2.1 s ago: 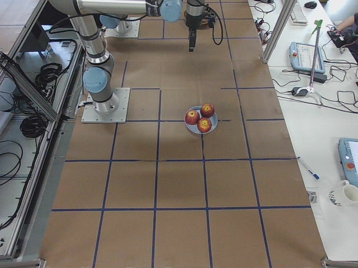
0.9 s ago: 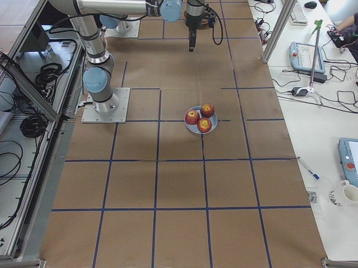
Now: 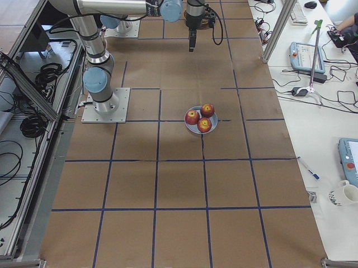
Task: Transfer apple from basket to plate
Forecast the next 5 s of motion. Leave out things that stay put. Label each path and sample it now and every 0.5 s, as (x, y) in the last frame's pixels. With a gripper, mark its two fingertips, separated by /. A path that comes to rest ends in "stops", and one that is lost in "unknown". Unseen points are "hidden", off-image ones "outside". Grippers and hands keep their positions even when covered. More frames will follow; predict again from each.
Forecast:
robot's left gripper: outside/(182, 1) outside outside/(188, 6) (199, 6)/(197, 12) (202, 11)/(200, 17) (201, 14)/(199, 20) (201, 16)/(200, 20) (204, 14)/(203, 18) (203, 33)/(203, 38) (202, 50)/(202, 55) (201, 54)/(201, 59)

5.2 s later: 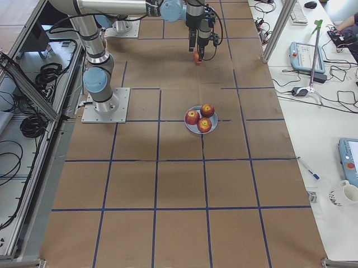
red-yellow apple: (199, 57) (199, 57) (199, 57) (199, 57) (199, 57) (199, 57) (199, 57) (199, 57) (199, 57) (201, 55) (204, 52)
robot's left gripper: (201, 53)/(201, 59) (203, 47)/(203, 56) (206, 18)/(205, 27) outside outside stops
robot's right gripper: (191, 40)/(191, 51) (191, 40)/(191, 51) (191, 40)/(191, 51) (191, 39)/(191, 50) (192, 39)/(192, 50) (196, 37)/(195, 48) (202, 32)/(200, 42) (205, 42)/(204, 51) (202, 51)/(201, 60) (199, 54)/(198, 63) (201, 54)/(201, 59)

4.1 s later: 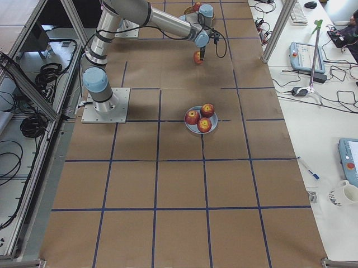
red-yellow apple: (199, 57) (202, 54) (204, 51) (207, 53) (206, 76) (204, 99) (204, 104) (203, 108) stops
robot's right gripper: (201, 52)/(200, 60) (199, 55)/(198, 63) (203, 52)/(202, 57) (209, 51)/(208, 57) (212, 75)/(213, 82) (205, 98)/(207, 106) (202, 104)/(204, 112) (203, 107)/(205, 115) (205, 103)/(208, 116) (209, 88)/(213, 101) (202, 56)/(204, 68)

